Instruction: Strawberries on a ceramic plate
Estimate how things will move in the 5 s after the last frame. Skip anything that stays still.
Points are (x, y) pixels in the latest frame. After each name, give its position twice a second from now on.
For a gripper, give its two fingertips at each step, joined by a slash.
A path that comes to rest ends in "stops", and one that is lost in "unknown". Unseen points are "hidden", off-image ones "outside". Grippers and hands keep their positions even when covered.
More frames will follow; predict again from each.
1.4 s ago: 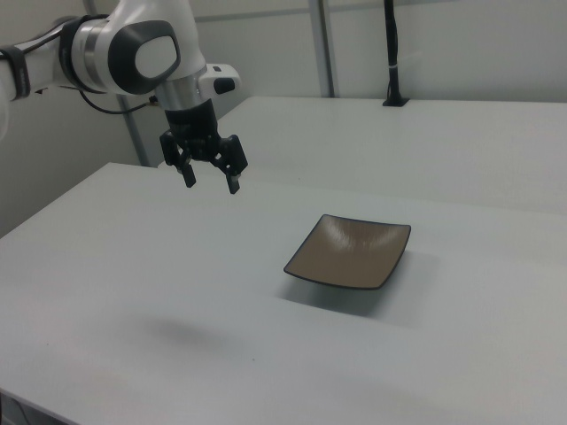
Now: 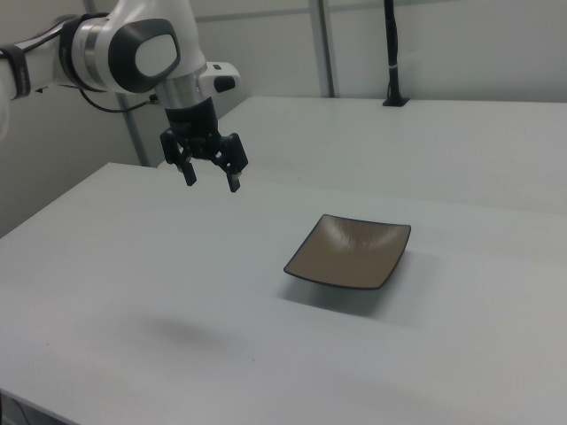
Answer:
gripper: (235, 189)/(195, 184) (236, 190)/(197, 185) (247, 194)/(206, 188) (300, 209)/(253, 204) (392, 265)/(336, 255) (458, 336)/(397, 320) (486, 397)/(422, 381) outside outside outside outside

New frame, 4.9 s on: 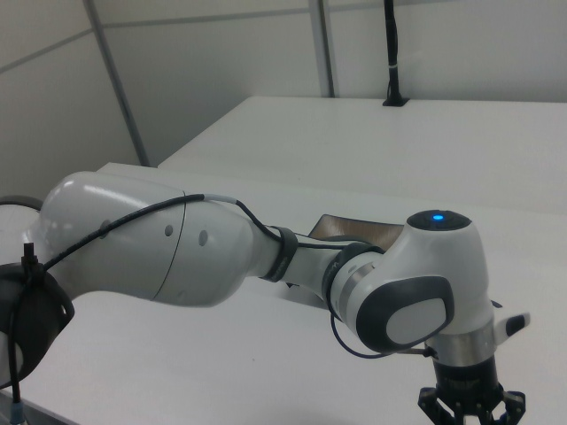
small red strawberry: hidden hidden hidden (366, 247) (363, 243) (361, 245) (363, 255) (362, 259) stops
gripper: outside (474, 406)/(454, 405) (429, 302)/(411, 302) (370, 239)/(354, 240) (369, 227)/(355, 227) (361, 246)/(348, 246) (359, 254)/(341, 255) (370, 236)/(329, 238) (340, 197)/(296, 195) (269, 174)/(226, 167) (207, 170)/(167, 164)

